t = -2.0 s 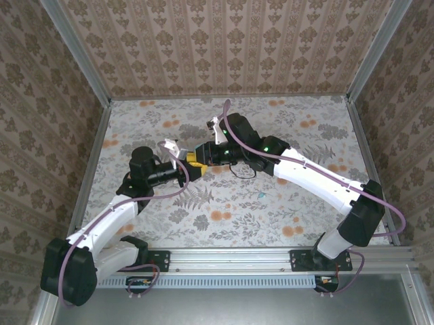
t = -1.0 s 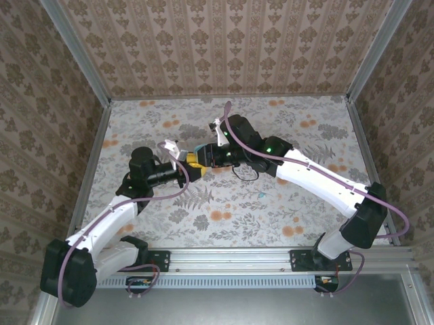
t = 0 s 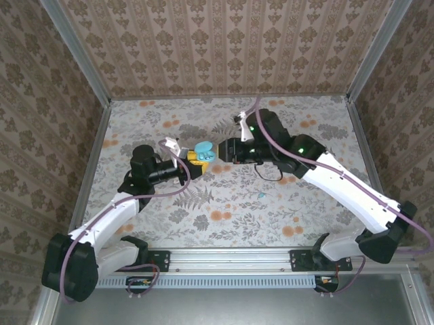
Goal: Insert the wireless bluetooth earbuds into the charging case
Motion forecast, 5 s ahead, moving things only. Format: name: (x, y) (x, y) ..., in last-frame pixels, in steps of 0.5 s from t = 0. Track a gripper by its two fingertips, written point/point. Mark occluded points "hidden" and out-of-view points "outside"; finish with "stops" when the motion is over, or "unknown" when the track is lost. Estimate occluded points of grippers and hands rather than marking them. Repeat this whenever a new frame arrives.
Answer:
blue earbud: (261, 195) (261, 195) (261, 195) (261, 195) (261, 195) (260, 201) (260, 204) (257, 206) (253, 208) (252, 209) hidden
robot's right gripper: (219, 151)/(227, 151) (255, 173)/(263, 175) (257, 190)/(264, 191) (267, 186)/(269, 186) (268, 188)/(270, 188) (264, 200)/(266, 200) (266, 206)/(268, 206) (258, 213)/(260, 213) (257, 208)/(260, 208) (251, 202)/(256, 197) (251, 208)/(254, 201)

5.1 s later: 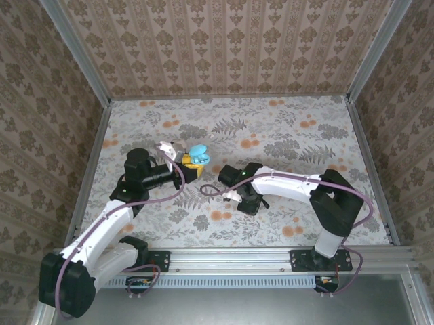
blue charging case: (199, 154) (198, 154) (197, 154) (197, 154) (197, 154) (201, 154) (212, 156) (215, 157) stops
blue earbud: (197, 160) (196, 160) (195, 159) (195, 159) (195, 159) (199, 159) (209, 161) (211, 162) stops
robot's left gripper: (199, 160)/(202, 166) (198, 160)/(201, 166) (197, 160)/(200, 165) (197, 160)/(200, 165) (197, 160)/(201, 165) (199, 160)/(203, 165) (212, 162)/(214, 168) (217, 163)/(219, 170) stops
robot's right gripper: (251, 209)/(253, 203) (251, 211)/(252, 205) (251, 210)/(252, 206) (253, 200)/(254, 198) (252, 183)/(254, 183) (243, 163)/(245, 162) (227, 160)/(229, 159) (222, 165)/(224, 163) (221, 161)/(223, 160) stops

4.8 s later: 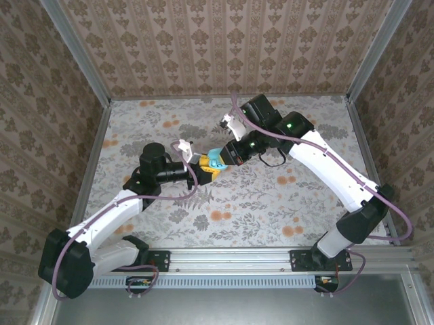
robot's left gripper: (217, 164)/(219, 170) (218, 164)/(219, 171) (218, 164)/(220, 171) (218, 164)/(220, 170) (218, 162)/(220, 169) (218, 161)/(220, 168) (218, 157)/(220, 164) (217, 152)/(219, 159) (217, 152)/(220, 158) (216, 151)/(219, 158) (214, 151)/(219, 162)
robot's right gripper: (221, 160)/(223, 159) (220, 161)/(223, 159) (220, 162)/(226, 159) (224, 156)/(230, 152) (227, 134)/(233, 132) (219, 142)/(224, 141) (226, 152)/(237, 152) (220, 147)/(231, 154) (213, 146)/(219, 153) (212, 148)/(215, 152) (212, 147)/(215, 151)

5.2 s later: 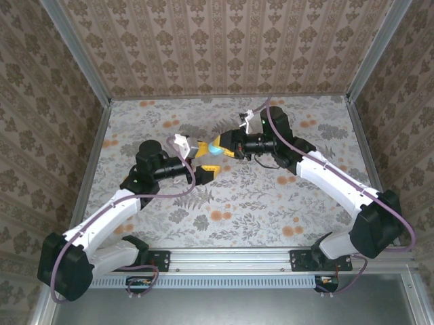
blue charging case: (216, 148) (242, 152) (246, 160) (249, 165) stops
white charging case: hidden (179, 146) (179, 146) (179, 146) (179, 146) (180, 146) (184, 149) (193, 153) (198, 156) (198, 156) hidden
robot's left gripper: (212, 149)/(220, 167) (191, 143)/(206, 160) (169, 144)/(186, 150) (167, 146)/(185, 152) (159, 134)/(175, 134) (171, 137)/(185, 137) (185, 151)/(197, 153) (195, 165)/(208, 166) (149, 165)/(168, 156) (150, 173)/(166, 162) (151, 169)/(166, 159)
robot's right gripper: (215, 144)/(218, 148) (241, 146)/(244, 150) (244, 158)/(248, 161) (245, 161)/(254, 167) (258, 157)/(271, 163) (272, 172)/(286, 178) (274, 173)/(287, 180) (256, 171)/(271, 175) (202, 148)/(216, 142) (192, 160)/(203, 149) (195, 164)/(205, 153)

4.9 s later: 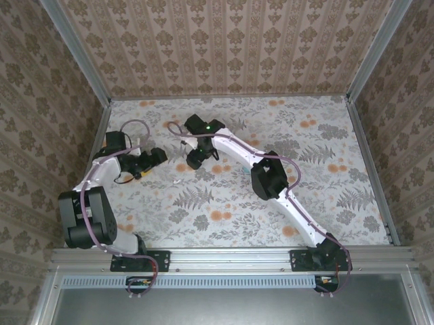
white charging case: hidden hidden hidden hidden (213, 172) (213, 170) (213, 170) (214, 171) (209, 170) (204, 172) (203, 170)
robot's left gripper: (151, 169)/(166, 159) (152, 172)/(166, 162) (155, 170)/(168, 162) (187, 167)/(197, 167) (203, 170)/(210, 171) (212, 170)/(217, 170) (212, 171)/(217, 171) (215, 171)/(216, 171) (203, 171)/(204, 172) (198, 173)/(199, 175) (197, 173)/(198, 175)
robot's right gripper: (195, 165)/(206, 153) (196, 165)/(201, 157) (212, 181)/(216, 173) (217, 180)/(222, 171) (220, 175)/(226, 166) (220, 179)/(225, 169) (221, 178)/(226, 168) (219, 182)/(227, 167) (220, 170)/(233, 157) (208, 177)/(217, 165) (210, 163)/(220, 154)

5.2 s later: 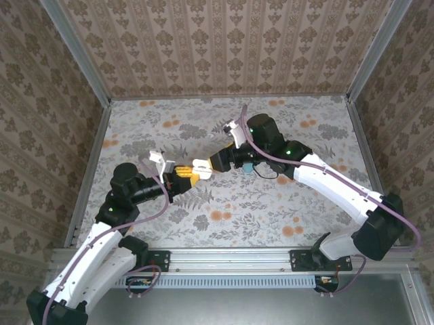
white charging case: (202, 169) (192, 169) (179, 170) (172, 170) (171, 170) (171, 172) (171, 174) (172, 175) (175, 175) stops
robot's left gripper: (196, 173)/(197, 175) (189, 173)/(191, 175) (172, 175)/(174, 177) (168, 176)/(171, 178) (166, 176)/(168, 178) (166, 177)/(168, 179) (166, 180)/(169, 181) (167, 180)/(169, 182) (171, 180)/(173, 181) stops
robot's right gripper: (209, 160)/(220, 153) (221, 146)/(235, 143) (206, 170)/(219, 169) (171, 175)/(180, 171) (171, 186)/(179, 179) (171, 185)/(179, 178) (173, 185)/(178, 179) (187, 182)/(191, 179) (221, 183)/(232, 183) (210, 184)/(222, 187) (213, 183)/(226, 186)

